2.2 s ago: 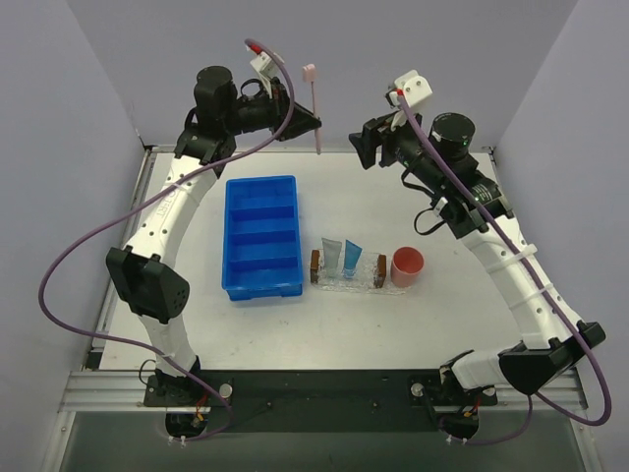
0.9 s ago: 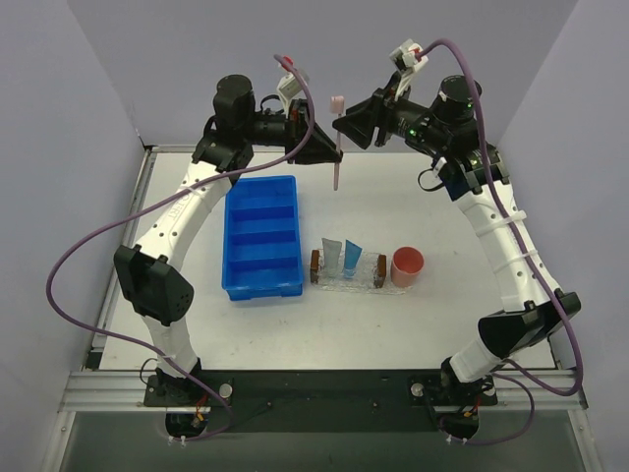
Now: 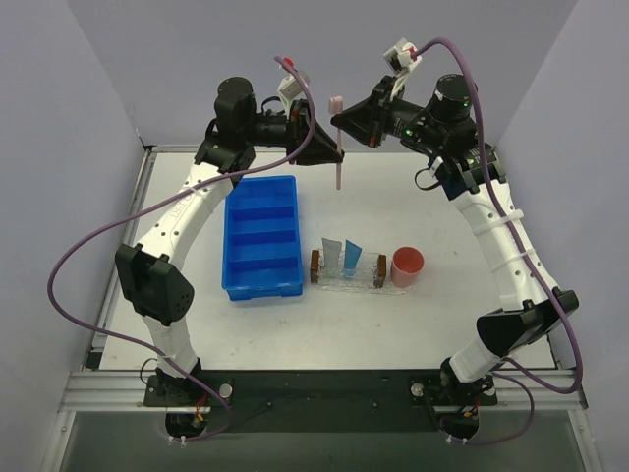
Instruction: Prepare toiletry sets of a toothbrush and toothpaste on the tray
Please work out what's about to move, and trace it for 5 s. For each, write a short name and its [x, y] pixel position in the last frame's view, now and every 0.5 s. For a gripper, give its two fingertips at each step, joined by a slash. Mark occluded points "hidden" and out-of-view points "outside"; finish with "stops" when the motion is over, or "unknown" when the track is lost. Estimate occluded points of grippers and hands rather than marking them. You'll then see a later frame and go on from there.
pink toothbrush: [338, 143] [350, 145] [363, 177] [374, 205] [377, 223] [377, 236] [371, 240] [371, 241] [370, 243] [371, 240] [379, 226]
robot's left gripper: [344, 153]/[344, 158] [329, 145]/[330, 157] [292, 122]/[299, 133] [257, 121]/[270, 129] [250, 140]/[264, 145] [247, 149]/[261, 154] [240, 155]/[255, 160] [238, 160]/[252, 165] stops
robot's right gripper: [333, 119]/[333, 119] [344, 124]/[344, 124] [362, 164]/[362, 164] [373, 187]/[373, 187] [375, 204]/[375, 204] [374, 220]/[374, 220] [368, 227]/[368, 227] [367, 229]/[367, 229] [367, 229]/[367, 229] [366, 233]/[366, 233] [366, 214]/[366, 214]

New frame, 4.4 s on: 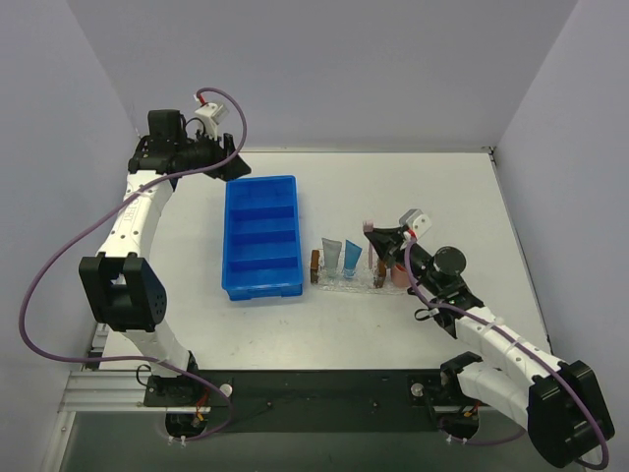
pink toothbrush: [370, 244] [377, 230] [384, 216] [389, 221] [395, 230] [400, 240] [386, 244] [379, 242] [376, 241] [373, 241] [371, 243]
robot's left gripper: [237, 163]/[251, 169] [237, 164]/[251, 170] [248, 157]/[259, 161] [226, 165]/[240, 169] [220, 172]/[234, 178] [240, 181]/[253, 189] [267, 204]/[278, 213] [242, 206]/[255, 214] [237, 207]/[249, 214] stops
robot's right gripper: [366, 232]/[366, 232] [365, 225]/[365, 225] [377, 196]/[377, 196] [389, 218]/[389, 218] [400, 212]/[400, 212] [399, 227]/[399, 227] [381, 228]/[381, 228] [375, 224]/[375, 224] [375, 227]/[375, 227] [372, 231]/[372, 231] [370, 231]/[370, 231]

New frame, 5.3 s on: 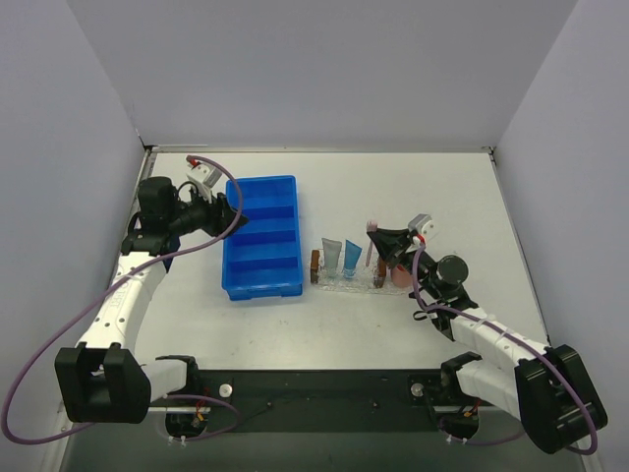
pink toothbrush: [371, 243] [368, 248] [366, 253] [366, 255] [366, 254] [368, 248] stops
robot's right gripper: [370, 231]/[370, 231] [367, 237]/[367, 237] [363, 244]/[363, 244] [363, 245]/[363, 245] [363, 243]/[363, 243] [366, 236]/[366, 236] stops

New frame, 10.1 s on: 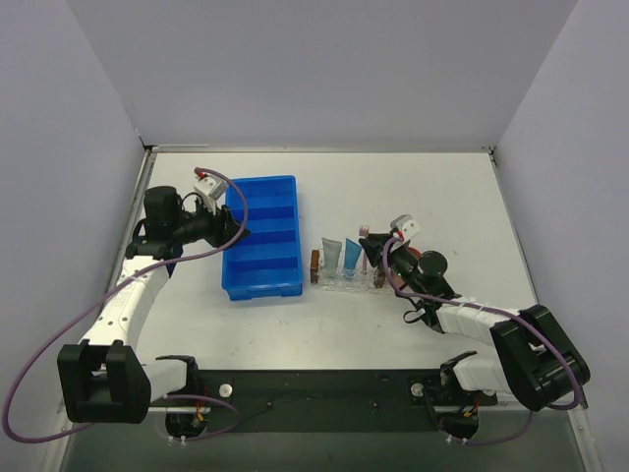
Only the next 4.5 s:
robot's left gripper: [239, 223]/[251, 232] [239, 223]/[251, 232] [240, 223]/[251, 232] [240, 223]/[251, 232] [240, 223]/[251, 232] [240, 223]/[251, 232] [237, 222]/[249, 230] [217, 205]/[234, 212] [186, 184]/[218, 190] [184, 187]/[217, 191]
robot's right gripper: [361, 240]/[364, 237] [361, 239]/[366, 236] [361, 239]/[367, 234] [364, 242]/[370, 238] [366, 244]/[372, 240] [371, 247]/[377, 243] [395, 223]/[408, 217] [443, 163]/[472, 162] [466, 185]/[511, 188] [469, 191]/[514, 196]

